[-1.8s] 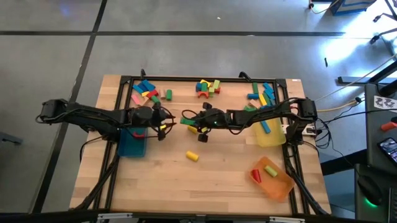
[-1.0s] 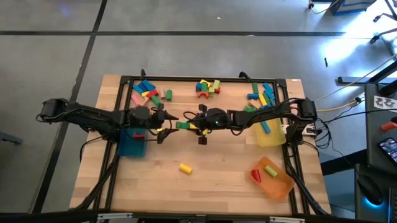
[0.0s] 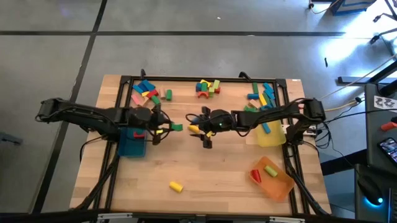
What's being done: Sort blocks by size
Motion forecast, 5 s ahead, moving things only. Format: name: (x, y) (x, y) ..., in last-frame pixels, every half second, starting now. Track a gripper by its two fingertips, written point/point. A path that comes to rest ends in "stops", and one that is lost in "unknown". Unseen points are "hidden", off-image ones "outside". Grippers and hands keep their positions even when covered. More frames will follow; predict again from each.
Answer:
green arch block: (176, 127) hidden hidden hidden hidden (129, 144) stops
yellow cylinder block: (176, 186) (170, 198) (166, 206) (164, 209) stops
robot's left gripper: (173, 125)/(173, 130) (142, 130)/(143, 134) (128, 132)/(130, 137) (128, 132)/(130, 137) (139, 131)/(140, 137) (154, 132)/(154, 139) (164, 133)/(163, 139) stops

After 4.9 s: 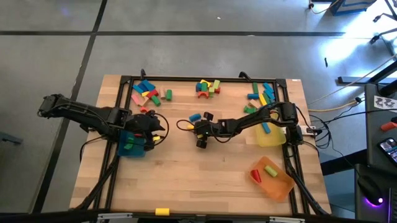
yellow cylinder block: (194, 129) (194, 129) (194, 129) (194, 131) (193, 134) (192, 137) (192, 136) (192, 134) (199, 132) (199, 134) (197, 137)
robot's right gripper: (194, 132)/(196, 126) (193, 130)/(195, 125) (194, 128)/(195, 124) (196, 128)/(196, 126) (194, 137)/(196, 128) (194, 140)/(195, 131) (194, 139)/(195, 133) (194, 137)/(194, 132) (199, 134)/(199, 129) (205, 134)/(205, 130) (199, 140)/(199, 136)

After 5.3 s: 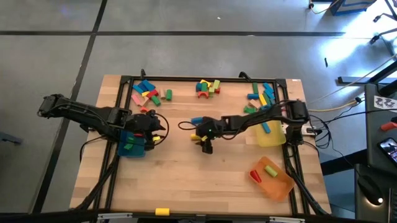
yellow cylinder block: (197, 137) (196, 138) (196, 139) (200, 138) (210, 140) hidden hidden hidden hidden (260, 173) (260, 173)
robot's right gripper: (196, 144)/(196, 135) (195, 144)/(196, 135) (195, 141)/(196, 136) (198, 139)/(199, 134) (209, 144)/(210, 139) (229, 148)/(231, 143) (253, 165)/(257, 162) (269, 172)/(273, 168) (267, 170)/(272, 166) (268, 174)/(273, 170) (246, 164)/(251, 160)

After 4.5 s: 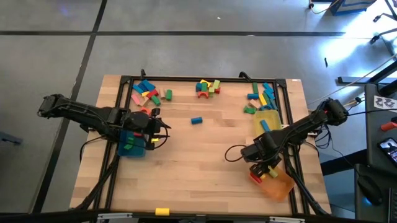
robot's left gripper: (171, 129)/(170, 136) (171, 129)/(170, 136) (170, 129)/(169, 136) (165, 145)/(163, 151) (160, 163)/(158, 169) (162, 162)/(159, 171) (158, 178)/(152, 188) (159, 194)/(154, 203) (165, 204)/(159, 213) stops
robot's right gripper: (268, 174)/(273, 170) (246, 164)/(251, 160) (209, 136)/(212, 129) (192, 146)/(193, 139) (188, 149)/(189, 142) (185, 147)/(186, 140) (182, 147)/(184, 140) (180, 155)/(181, 148) (182, 156)/(185, 150) stops

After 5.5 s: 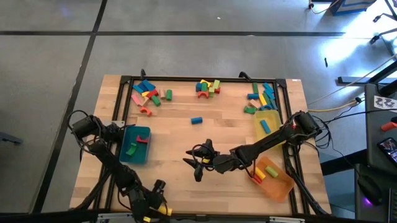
yellow cylinder block: (165, 210) (165, 211) (164, 211) (165, 207) (166, 197) (161, 160) (159, 129) (165, 133) (168, 133) (170, 130) (174, 129)
robot's left gripper: (166, 203)/(161, 213) (168, 207)/(163, 217) (169, 205)/(165, 215) (168, 206)/(166, 211) (168, 193)/(166, 199) (163, 155)/(162, 162) (162, 126)/(162, 132) (167, 131)/(166, 137) (170, 132)/(169, 139) (172, 127)/(171, 133) (173, 127)/(172, 136)
robot's right gripper: (183, 159)/(186, 152) (183, 159)/(186, 152) (183, 159)/(186, 152) (183, 159)/(186, 153) (182, 157)/(185, 150) (177, 144)/(181, 136) (172, 141)/(173, 127) (168, 143)/(168, 127) (166, 140)/(168, 125) (166, 134)/(167, 123) (166, 132)/(167, 125)

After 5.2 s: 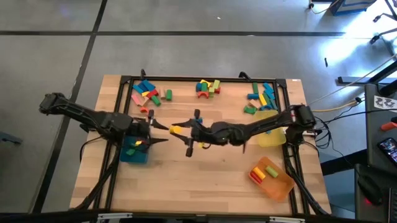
yellow cylinder block: (176, 129) (203, 128) hidden hidden hidden hidden hidden (267, 186) stops
robot's right gripper: (171, 131)/(173, 124) (201, 130)/(204, 124) (229, 152)/(233, 149) (254, 169)/(259, 165) (259, 176)/(264, 172) (261, 174)/(266, 171) (264, 177)/(273, 171) (233, 152)/(241, 145) (208, 134)/(213, 125) (197, 126)/(200, 117) (197, 126)/(200, 118)

